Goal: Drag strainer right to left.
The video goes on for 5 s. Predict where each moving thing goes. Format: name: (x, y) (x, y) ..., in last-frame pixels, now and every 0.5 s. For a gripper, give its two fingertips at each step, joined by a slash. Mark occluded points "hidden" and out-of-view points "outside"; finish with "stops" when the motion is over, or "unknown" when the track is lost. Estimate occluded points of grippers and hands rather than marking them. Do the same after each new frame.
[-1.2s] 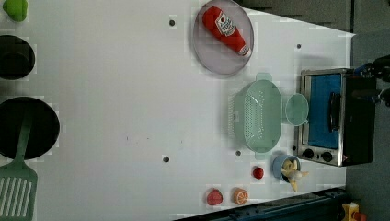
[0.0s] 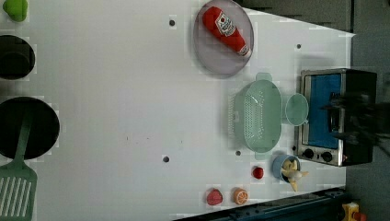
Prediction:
green oval strainer: (257, 116) (257, 116) (257, 116) (255, 117) (252, 117) (236, 116) (217, 121) (200, 120) (183, 118) (165, 118) (151, 119)
black robot gripper: (322, 107)/(332, 136) (287, 103)/(293, 130) (255, 99)/(257, 126) (247, 104)/(247, 131) (239, 108)/(237, 136) (223, 108)/(223, 137) (202, 112)/(203, 143) (184, 107)/(180, 138) (161, 105)/(158, 135) (138, 108)/(138, 139) (125, 111)/(128, 143)

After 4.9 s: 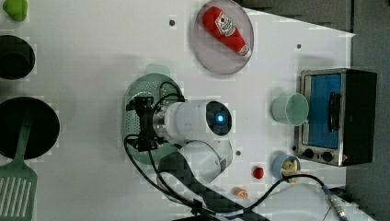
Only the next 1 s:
black robot gripper: (126, 108)/(127, 141) (125, 117)/(132, 147) (186, 96)/(202, 128)

